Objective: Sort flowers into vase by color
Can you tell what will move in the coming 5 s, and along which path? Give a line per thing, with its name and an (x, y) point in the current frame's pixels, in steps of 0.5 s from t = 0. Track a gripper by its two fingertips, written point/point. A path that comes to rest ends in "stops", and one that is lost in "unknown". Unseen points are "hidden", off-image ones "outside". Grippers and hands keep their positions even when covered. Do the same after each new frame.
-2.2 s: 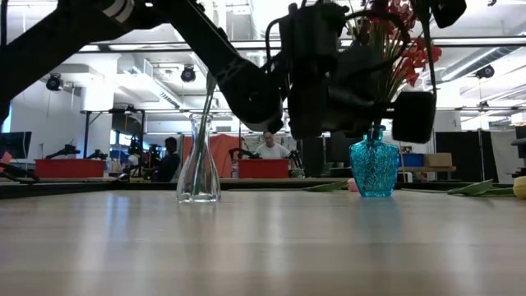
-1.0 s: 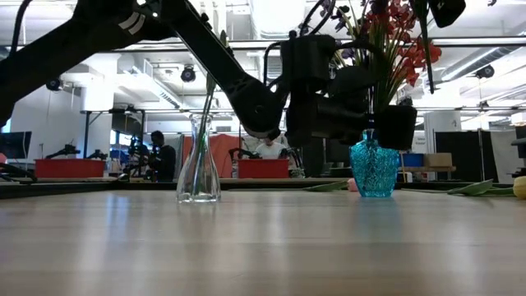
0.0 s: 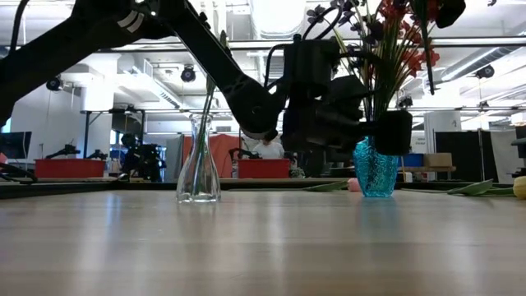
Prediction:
purple flower bunch: (422, 12) (422, 12) (422, 12) (422, 12) (416, 15) (408, 18) (399, 21) (391, 23) (383, 25) (378, 30) (376, 35)
robot's left gripper: (353, 137)/(395, 139) (348, 148)/(389, 147) (353, 152)/(392, 150) (357, 154)/(394, 152) (358, 165)/(392, 166) (360, 164)/(389, 164) (360, 166)/(388, 165) (361, 169)/(389, 168) stops
robot's right gripper: outside outside outside outside (398, 0)/(398, 1) (391, 13)/(391, 14) (386, 13)/(386, 14) (384, 14)/(384, 15) (374, 31)/(374, 32) (362, 45)/(362, 45) (362, 56)/(363, 56)

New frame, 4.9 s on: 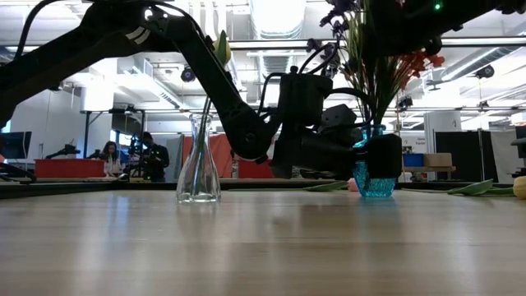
purple flower bunch: (376, 35) (375, 36) (375, 38) (371, 46) (361, 63) (360, 66) (362, 65) (362, 64) (362, 64) (372, 62) (372, 62)
robot's left gripper: (361, 171)/(389, 171) (361, 171)/(389, 171) (361, 171)/(389, 171) (361, 171)/(389, 171) (361, 171)/(390, 171) (361, 171)/(390, 171) (359, 175)/(391, 175) (362, 167)/(395, 166) (356, 161)/(390, 162) (351, 147)/(384, 153) (349, 147)/(382, 152)
robot's right gripper: (362, 55)/(363, 55) (362, 60)/(367, 62) (360, 58)/(368, 61) (364, 68)/(365, 68) (360, 95)/(361, 95) (359, 92)/(363, 92) (359, 73)/(369, 77) (368, 60)/(376, 69) (379, 54)/(384, 65) (391, 37)/(393, 51) (399, 35)/(401, 50)

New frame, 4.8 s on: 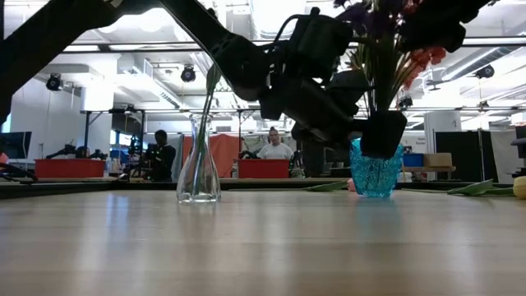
blue glass vase: (376, 162) (363, 162) (364, 162) stops
purple flower bunch: (380, 61) (362, 64) (366, 64) (372, 64) stops
red and purple flower bouquet: (389, 70) (364, 72) stops
robot's left gripper: (351, 145)/(384, 151) (340, 148)/(374, 151) (336, 149)/(367, 147) (351, 127)/(386, 124) (353, 125)/(389, 123) (351, 126)/(386, 129) (346, 106)/(381, 113) (285, 26)/(317, 23) outside outside outside
robot's right gripper: (400, 35)/(401, 50) (400, 34)/(401, 49) (400, 34)/(401, 49) (400, 34)/(401, 49) (410, 28)/(408, 47) (476, 49)/(475, 72) (510, 102)/(522, 112) (522, 139)/outside outside outside outside

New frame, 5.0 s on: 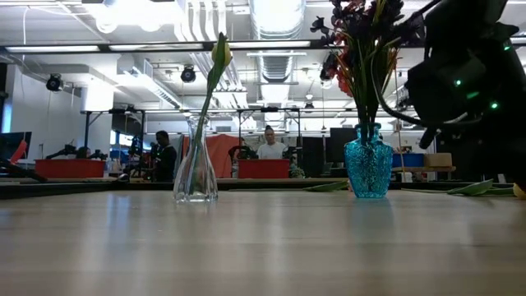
yellow tulip with broad leaves: (483, 189) (483, 189) (485, 189) (486, 188) (490, 184) (495, 173) (479, 188) (467, 201) stops
robot's right gripper: outside (505, 186)/(517, 169) (515, 189)/(524, 173) outside outside outside (434, 50)/(458, 87) (498, 122)/(473, 138) (436, 159)/(410, 149) (444, 185)/(413, 173) (451, 215)/(432, 209)

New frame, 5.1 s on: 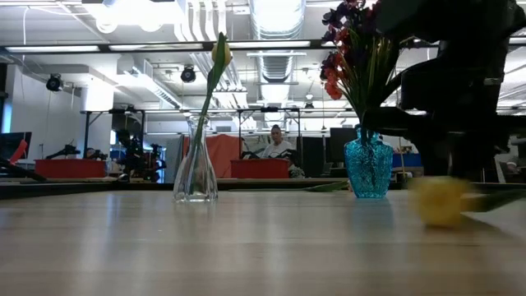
yellow tulip with broad leaves: (468, 201) (366, 90) (233, 4) (210, 7) (206, 14) (204, 6) (201, 22) (195, 72) stops
robot's right gripper: (446, 207)/(439, 205) (374, 102)/(374, 102) outside outside outside outside outside (204, 15)/(219, 18) outside outside outside

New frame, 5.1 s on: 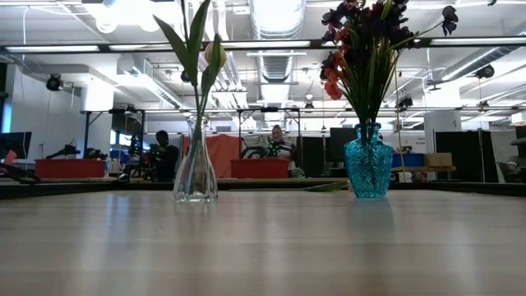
pink tulip: (316, 187) (316, 187) (316, 187) (316, 187) (316, 187) (316, 187) (316, 187) (316, 187) (314, 187) (302, 160) (288, 95)
robot's left gripper: outside (233, 0)/outside (228, 82)/(223, 73) (229, 122)/(223, 113) (232, 150)/(230, 148) (235, 159)/(240, 158) (243, 187)/(247, 185) (246, 189)/(248, 191) (247, 190)/(247, 191) (243, 158)/(243, 158) (232, 102)/(232, 102)

